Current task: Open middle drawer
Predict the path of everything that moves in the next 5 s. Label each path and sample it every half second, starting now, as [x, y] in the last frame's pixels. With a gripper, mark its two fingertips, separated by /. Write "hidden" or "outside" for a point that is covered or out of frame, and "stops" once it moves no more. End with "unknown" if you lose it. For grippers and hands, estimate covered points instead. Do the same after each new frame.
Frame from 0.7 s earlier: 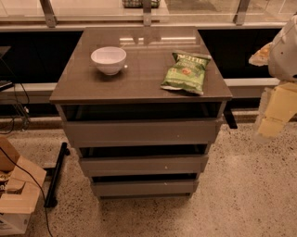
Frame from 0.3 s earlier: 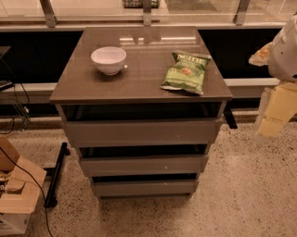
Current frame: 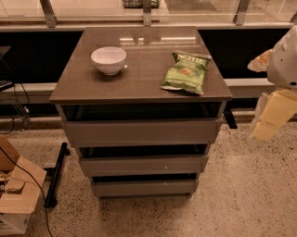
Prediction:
robot gripper: [248, 67]/[252, 143] [234, 84]/[231, 155] [223, 96]/[216, 162] [214, 105]/[204, 168] [206, 114]/[192, 173] [199, 123]/[183, 175] [195, 128]/[179, 174] [194, 134]/[176, 176] [195, 144]/[173, 182] [196, 152]/[171, 184] [194, 153]/[168, 182]

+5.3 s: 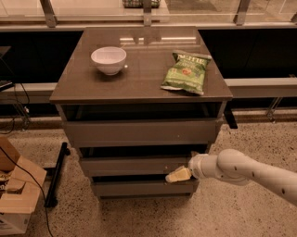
gray drawer: [144, 162] [144, 162] [144, 164] [144, 166] [144, 168] [144, 170] [144, 171] [144, 171] [144, 173] [144, 176] [144, 179]
robot gripper: [192, 152]/[167, 179] [185, 149]/[163, 173] [181, 152]/[164, 173] [178, 157]/[167, 175] [177, 160]/[166, 178] [175, 163]/[165, 181] [176, 167]/[164, 192] [181, 171]/[168, 199] [182, 170]/[172, 194] [182, 176]/[171, 203] [187, 184]/[173, 212]

